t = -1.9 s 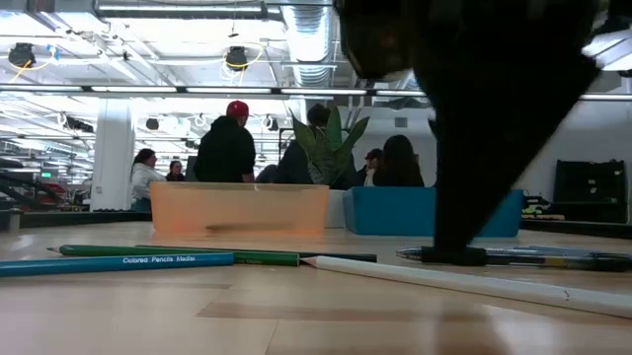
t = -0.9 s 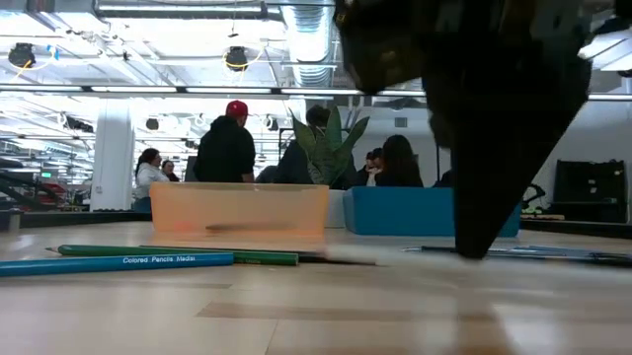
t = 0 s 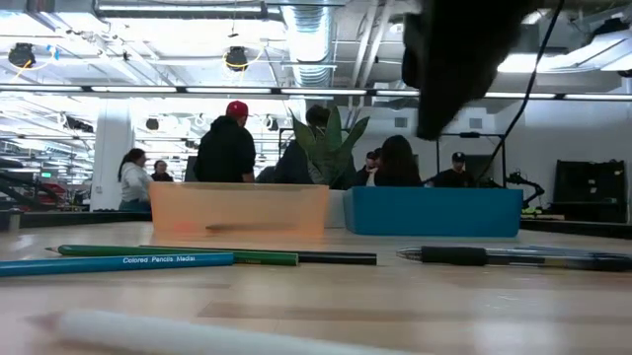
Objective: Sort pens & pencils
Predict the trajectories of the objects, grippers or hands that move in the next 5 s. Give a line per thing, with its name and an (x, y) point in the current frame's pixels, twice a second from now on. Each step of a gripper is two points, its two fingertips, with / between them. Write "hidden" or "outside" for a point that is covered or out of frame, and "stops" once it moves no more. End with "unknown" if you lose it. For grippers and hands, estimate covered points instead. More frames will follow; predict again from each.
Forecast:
white pencil: (316, 347) (64, 349) (58, 349) (53, 348) (303, 339) (355, 247) (422, 125) (441, 50) hidden hidden (447, 233)
robot's right gripper: (432, 129)/(430, 136) outside/(559, 130) outside outside outside (487, 241)/(486, 241) (501, 101)/(501, 102) (514, 36)/(514, 36) outside outside outside

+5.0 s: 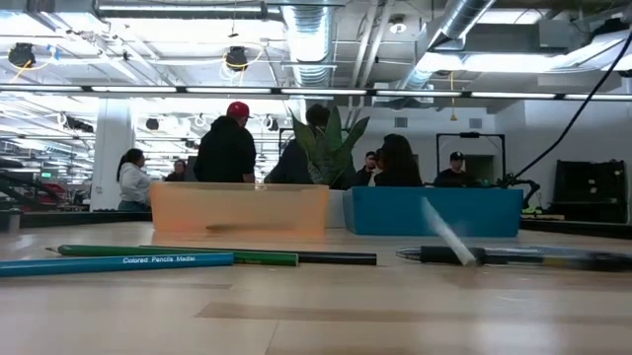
white pencil: (447, 233) (427, 242) (407, 251) (386, 260) (389, 258) (430, 252) (442, 248) (398, 144) hidden hidden hidden
clear pen with black grip: (521, 258) (521, 258) (521, 258) (521, 258) (523, 258) (551, 257) (561, 257) stops
robot's right gripper: outside (463, 29)/(464, 37) (405, 138)/(422, 153) (365, 215)/(391, 222) (364, 235)/(395, 240) (399, 265)/(412, 266) (397, 251)/(398, 251) (371, 104)/(371, 105) outside outside outside

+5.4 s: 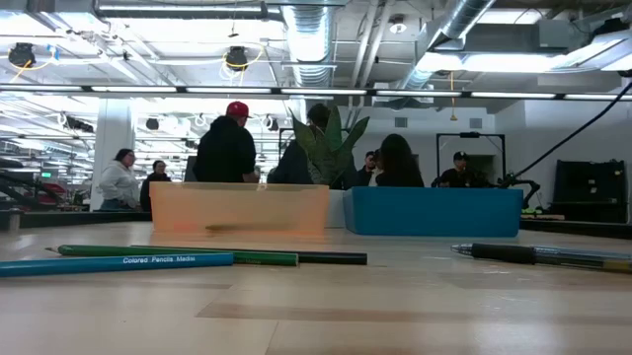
robot's left gripper: outside outside outside outside outside outside (97, 98)/(90, 56) (100, 61)/(91, 6) outside outside outside
robot's right gripper: outside (390, 109)/(390, 109) (413, 194)/(413, 194) (424, 221)/(424, 221) (427, 125)/(430, 130) outside/(488, 0) outside (459, 48)/(458, 58) (315, 107)/(316, 118) (323, 225)/(320, 224) (315, 269)/(314, 263)

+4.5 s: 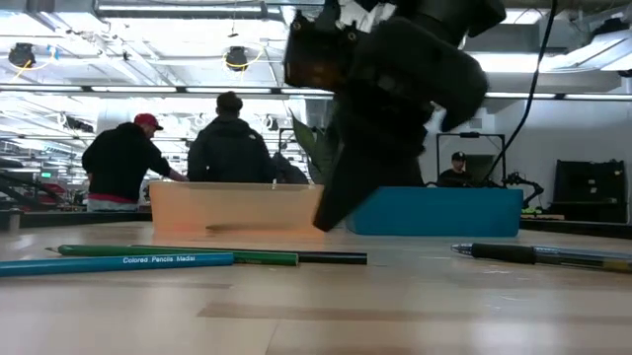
black pencil: (244, 254) (247, 254) (266, 251) (293, 238) (309, 230) (307, 238) (307, 244) (315, 243) (336, 213) (337, 226) (336, 241)
green pencil: (174, 254) (168, 254) (143, 258) stops
robot's right gripper: (323, 225)/(320, 224) (315, 269)/(314, 263) (357, 275)/(356, 274) (348, 198)/(348, 198) (362, 131)/(362, 131) (345, 128)/(341, 138) (347, 248)/(343, 248) (354, 265)/(354, 265) (349, 209)/(349, 210) (378, 66)/(377, 67) (388, 139)/(389, 146)

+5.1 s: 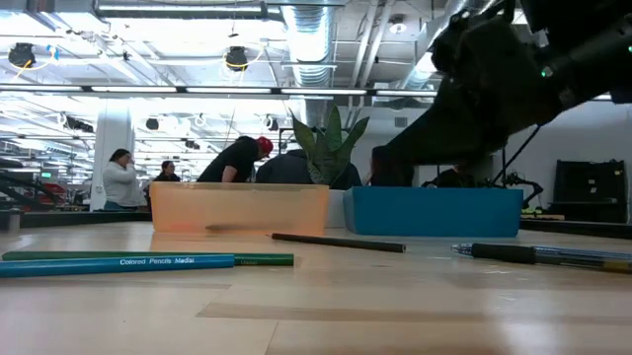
black pencil: (337, 243) (337, 243) (332, 243) (330, 243) (324, 244) (323, 244) (323, 244) (323, 244) (323, 244) (321, 244) (325, 223)
clear pen with black grip: (563, 257) (563, 257) (563, 257) (563, 257) (563, 257) (563, 257) (563, 257) (564, 257) (564, 262) (557, 270) (557, 270)
blue-grey pen: (571, 254) (571, 254) (571, 254) (571, 254) (571, 254) (571, 254) (571, 254) (574, 255) (587, 256) stops
robot's right gripper: (382, 154)/(384, 161) (344, 227)/(357, 230) (357, 261)/(361, 261) (357, 246)/(358, 246) (371, 163)/(372, 163) (359, 186)/(367, 195) (300, 208)/(316, 217) (319, 199)/(337, 206) (332, 250)/(351, 248) (335, 262)/(343, 261) (342, 268)/(344, 268)

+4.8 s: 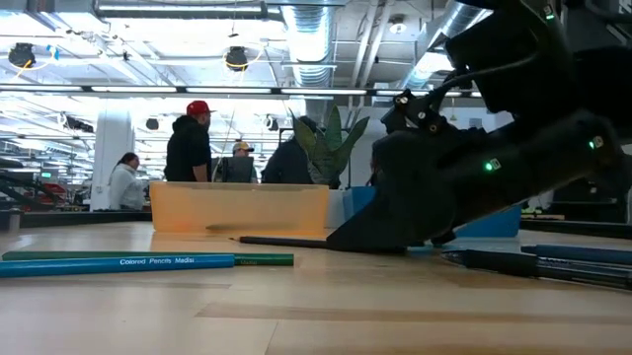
black pencil: (319, 245) (335, 190) (351, 135) (360, 102) hidden hidden hidden hidden hidden hidden hidden
robot's right gripper: (338, 266)/(343, 265) (342, 264)/(344, 263) (331, 178)/(333, 178) (381, 58)/(382, 60) outside (437, 59)/(437, 63) (443, 162)/(444, 163) (428, 203)/(429, 204) (418, 168)/(422, 172) (453, 90)/(451, 103) (576, 150)/(567, 163)

